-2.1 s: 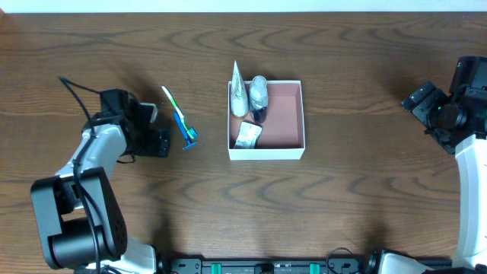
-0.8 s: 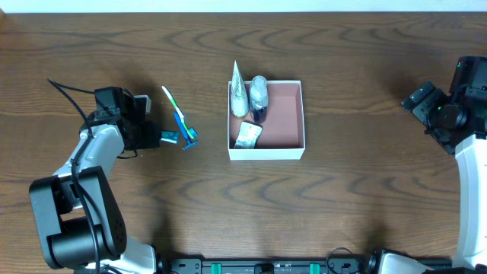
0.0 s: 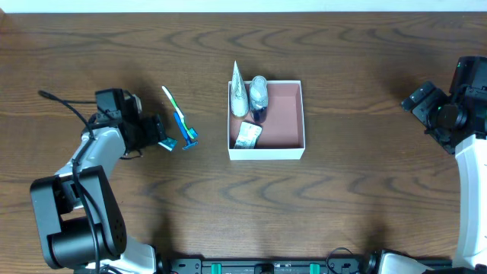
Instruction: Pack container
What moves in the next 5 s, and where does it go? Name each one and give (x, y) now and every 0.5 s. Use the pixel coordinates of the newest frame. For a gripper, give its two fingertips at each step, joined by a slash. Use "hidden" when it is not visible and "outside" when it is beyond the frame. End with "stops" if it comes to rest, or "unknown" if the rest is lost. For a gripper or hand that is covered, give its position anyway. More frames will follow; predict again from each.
teal toothpaste tube: (154, 135) (155, 135) (155, 135) (154, 136) (154, 136) (154, 136) (154, 136) (149, 139) (147, 141) (145, 141) (164, 109)
robot's left gripper: (137, 139)/(162, 130) (133, 148)/(159, 129) (134, 151)/(159, 130) (132, 167)/(158, 144) (123, 155)/(150, 132) (129, 145)/(157, 123) (133, 148)/(160, 129) (139, 145)/(154, 135) (143, 144)/(150, 140) (141, 142)/(147, 139) (163, 105)/(170, 104)

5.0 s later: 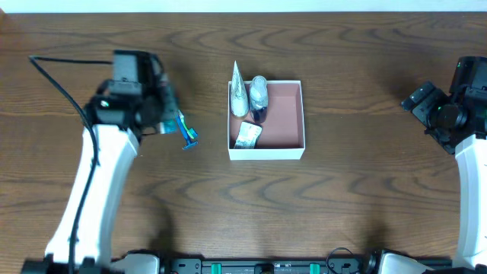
teal toothpaste tube: (164, 109) (243, 134) (270, 134) stops
robot's left gripper: (163, 105)/(170, 104) (234, 108)/(241, 110) (242, 108)/(250, 110) (205, 102)/(228, 101) (169, 116)/(195, 104) (169, 139)/(193, 125) (171, 134)/(194, 121) (171, 118)/(193, 105) (171, 112)/(192, 101) (174, 109)/(183, 104) (173, 108)/(180, 105)

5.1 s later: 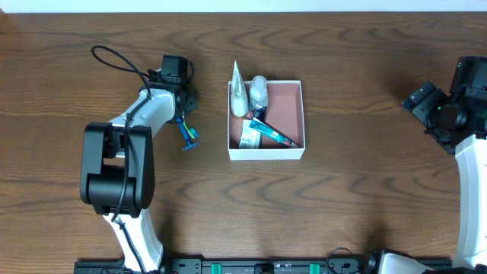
green and white toothbrush: (180, 113) (178, 116) (176, 116) (208, 91) (282, 99) hidden hidden (294, 122) stops
blue disposable razor: (184, 132) (129, 153) (118, 158) hidden (118, 158) stops
robot's left gripper: (173, 109)/(179, 106) (174, 110)/(175, 109) (172, 110)/(172, 110) (205, 82)/(206, 82) (281, 92)/(281, 92) (286, 101)/(287, 102) (283, 106)/(285, 106) (278, 106)/(288, 107) (229, 98)/(253, 101) (99, 115)/(131, 98) (85, 145)/(112, 126)

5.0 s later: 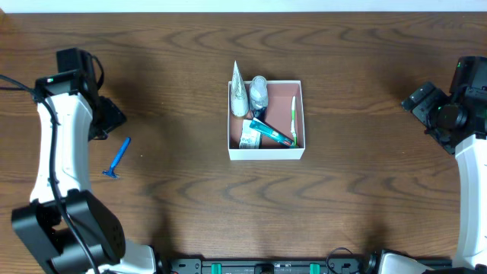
blue disposable razor: (118, 158) (118, 158) (118, 158) (118, 158) (118, 158) (118, 158) (126, 158) (137, 153) hidden hidden hidden
robot's left gripper: (85, 145)/(112, 126) (85, 151)/(114, 136) (86, 154)/(123, 142) (96, 165)/(132, 158) (100, 167)/(135, 161) (111, 166)/(134, 161) (127, 163)/(128, 162) (140, 157)/(141, 156) (181, 101)/(182, 101) (241, 87)/(242, 87) (284, 98)/(285, 98)

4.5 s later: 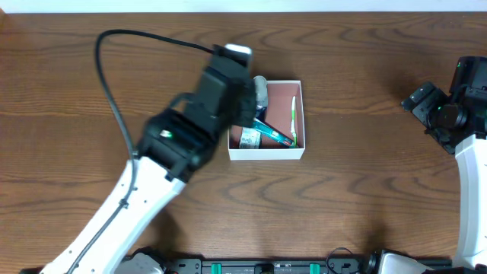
robot's left gripper: (241, 87)/(242, 87) (284, 98)/(285, 98) (288, 114)/(289, 114) (287, 115)/(296, 116) (285, 112)/(295, 115) (228, 110)/(273, 127) (146, 187)/(192, 212) (159, 183)/(204, 207) (160, 141)/(203, 145) (125, 140)/(168, 135) (103, 137)/(147, 129)

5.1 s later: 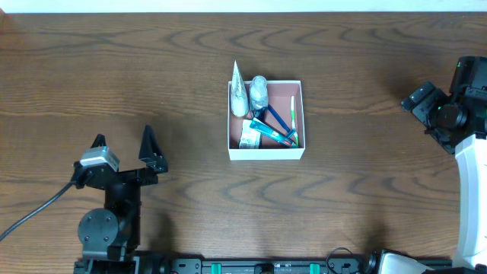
robot's left gripper: (103, 136)/(147, 127) (113, 143)/(154, 137) (121, 150)/(160, 144) (130, 157)/(167, 151) stops
robot's right gripper: (413, 101)/(444, 132) (413, 101)/(444, 132) (413, 101)/(444, 132) (413, 101)/(444, 132) (413, 101)/(444, 132) (413, 101)/(444, 132) (414, 101)/(444, 132) (388, 88)/(427, 113) (366, 114)/(410, 118) (356, 142)/(398, 140) (346, 155)/(385, 153)

